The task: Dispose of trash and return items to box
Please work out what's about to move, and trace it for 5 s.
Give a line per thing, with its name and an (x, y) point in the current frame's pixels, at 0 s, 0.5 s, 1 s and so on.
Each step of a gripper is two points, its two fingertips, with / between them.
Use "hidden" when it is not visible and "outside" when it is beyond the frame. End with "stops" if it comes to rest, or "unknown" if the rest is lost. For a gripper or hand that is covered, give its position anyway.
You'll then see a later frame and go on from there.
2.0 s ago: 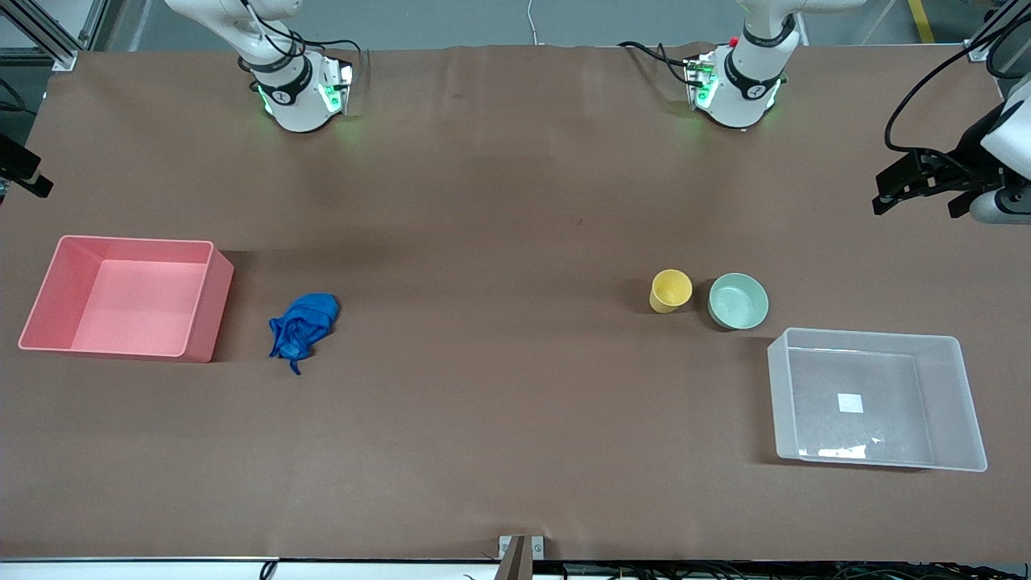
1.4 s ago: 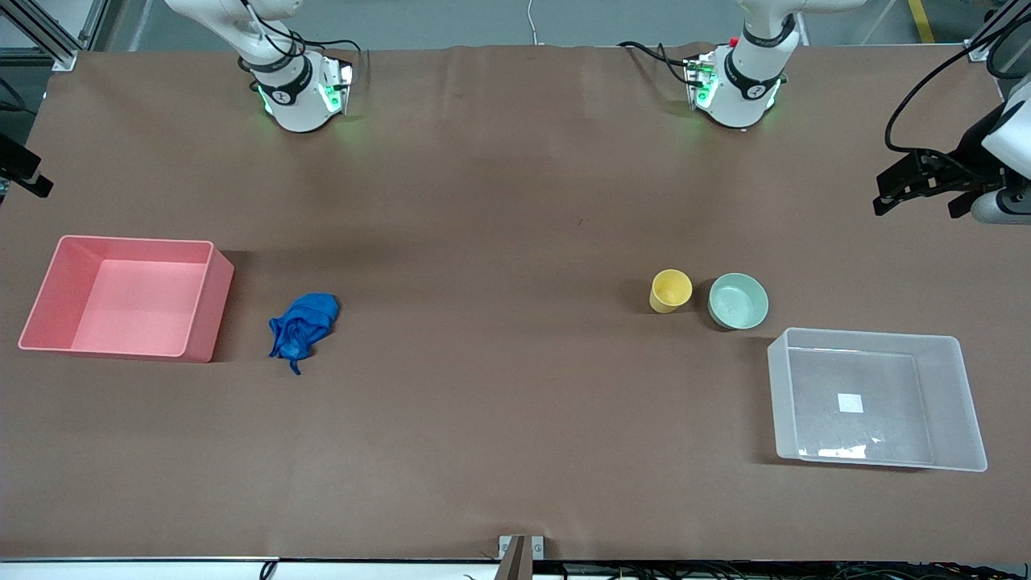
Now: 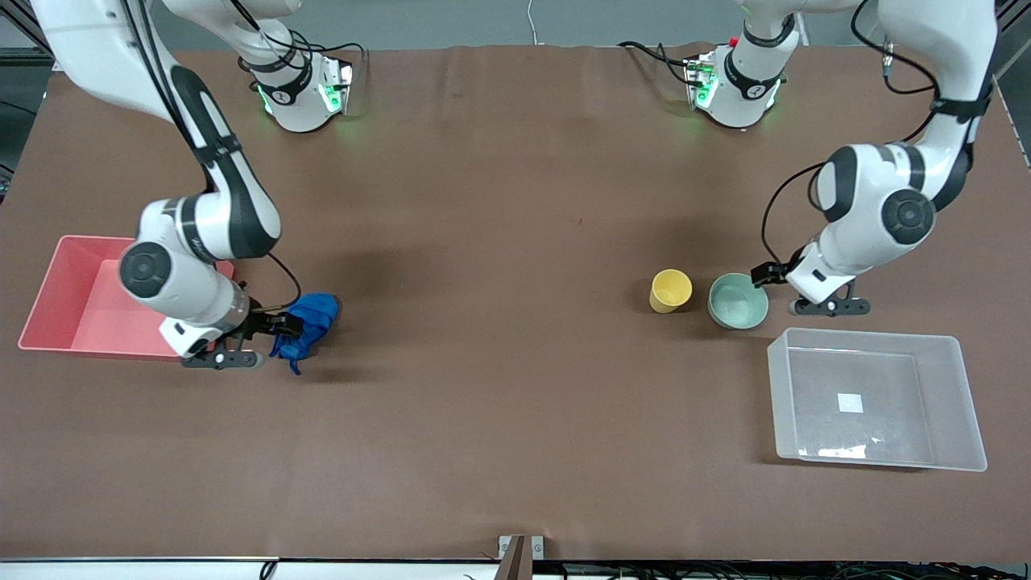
crumpled blue cloth: (304, 327) (304, 327) (308, 327) (306, 329) (136, 282) (105, 279) (126, 287) (151, 296) (169, 303) stops
mint green bowl: (738, 301) (738, 301) (738, 299) (759, 274) (830, 335) (843, 378) (839, 384) (834, 386) stops
robot's left gripper: (758, 285)/(801, 285) (744, 299)/(781, 299) (756, 303)/(763, 303) (786, 277)/(788, 277) (856, 334)/(859, 334) (870, 383)/(872, 383) (853, 387)/(856, 387) (858, 397)/(885, 396) (879, 345)/(934, 346) (777, 283)/(829, 283) (691, 285)/(735, 287)
robot's right gripper: (251, 335)/(296, 334) (270, 334)/(311, 332) (288, 332)/(307, 332) (291, 331)/(298, 332) (120, 292)/(130, 292) (76, 284)/(85, 284) (140, 299)/(150, 299) (127, 303)/(168, 301) (67, 266)/(120, 273) outside/(61, 194) outside/(38, 190)

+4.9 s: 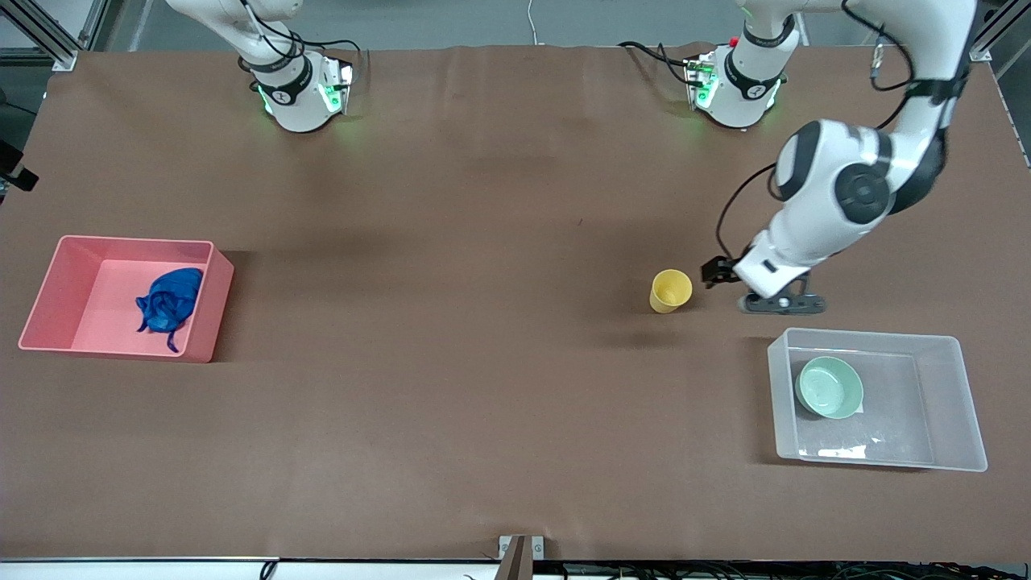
yellow cup: (670, 290) (670, 290) (675, 293) (714, 311) (787, 346) (806, 358) (824, 370) stops
robot's left gripper: (706, 285)/(753, 287) (675, 285)/(708, 288) (684, 294)/(686, 294) (716, 307)/(718, 307) (837, 363)/(839, 363) (855, 373)/(856, 373) (848, 371)/(857, 372) (861, 369)/(907, 369) (853, 299)/(910, 298) (890, 239)/(958, 241) (902, 224)/(971, 224)
robot's right gripper: outside/(32, 185) outside/(47, 194) stops

